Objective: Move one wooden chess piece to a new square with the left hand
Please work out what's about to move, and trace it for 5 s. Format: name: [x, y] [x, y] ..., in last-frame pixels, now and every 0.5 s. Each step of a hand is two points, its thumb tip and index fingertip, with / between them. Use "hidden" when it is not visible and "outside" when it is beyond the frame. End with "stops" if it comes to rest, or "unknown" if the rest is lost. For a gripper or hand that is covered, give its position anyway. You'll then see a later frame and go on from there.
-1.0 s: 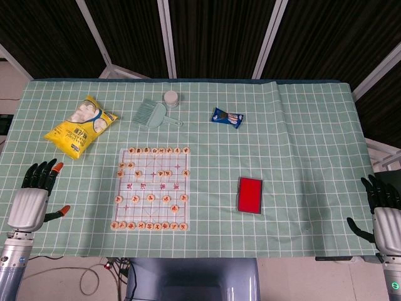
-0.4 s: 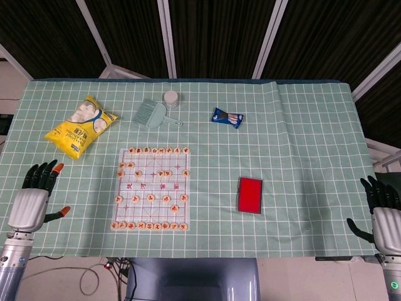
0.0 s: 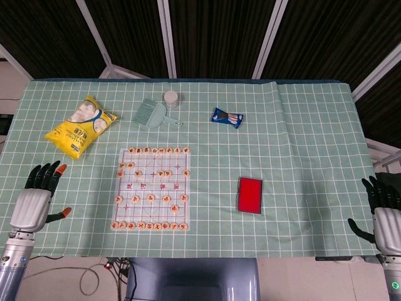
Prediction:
round wooden chess piece: [175, 208] [175, 208] [175, 208] [175, 208] [175, 208] [175, 208] [175, 208] [175, 208] [175, 208] [171, 207] [160, 206]
left hand: [70, 209]/[66, 165] [91, 202]/[99, 160] [135, 204]/[152, 176] [152, 210]/[168, 191] [162, 213]/[176, 198] [167, 213]/[179, 201] [170, 213]/[179, 203] [172, 211]/[178, 204] [172, 211]/[178, 204] [168, 210]/[174, 203] [157, 210]/[164, 202]

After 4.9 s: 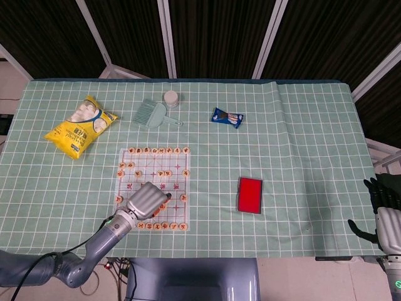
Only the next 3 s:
round wooden chess piece: [162, 206] [153, 206] [152, 208] stops
left hand: [159, 210]/[166, 202] [150, 209]/[157, 201] [149, 211]/[156, 203] [148, 211]/[155, 203] [147, 212]/[154, 202] [148, 212]/[157, 199] [144, 201]/[156, 177]

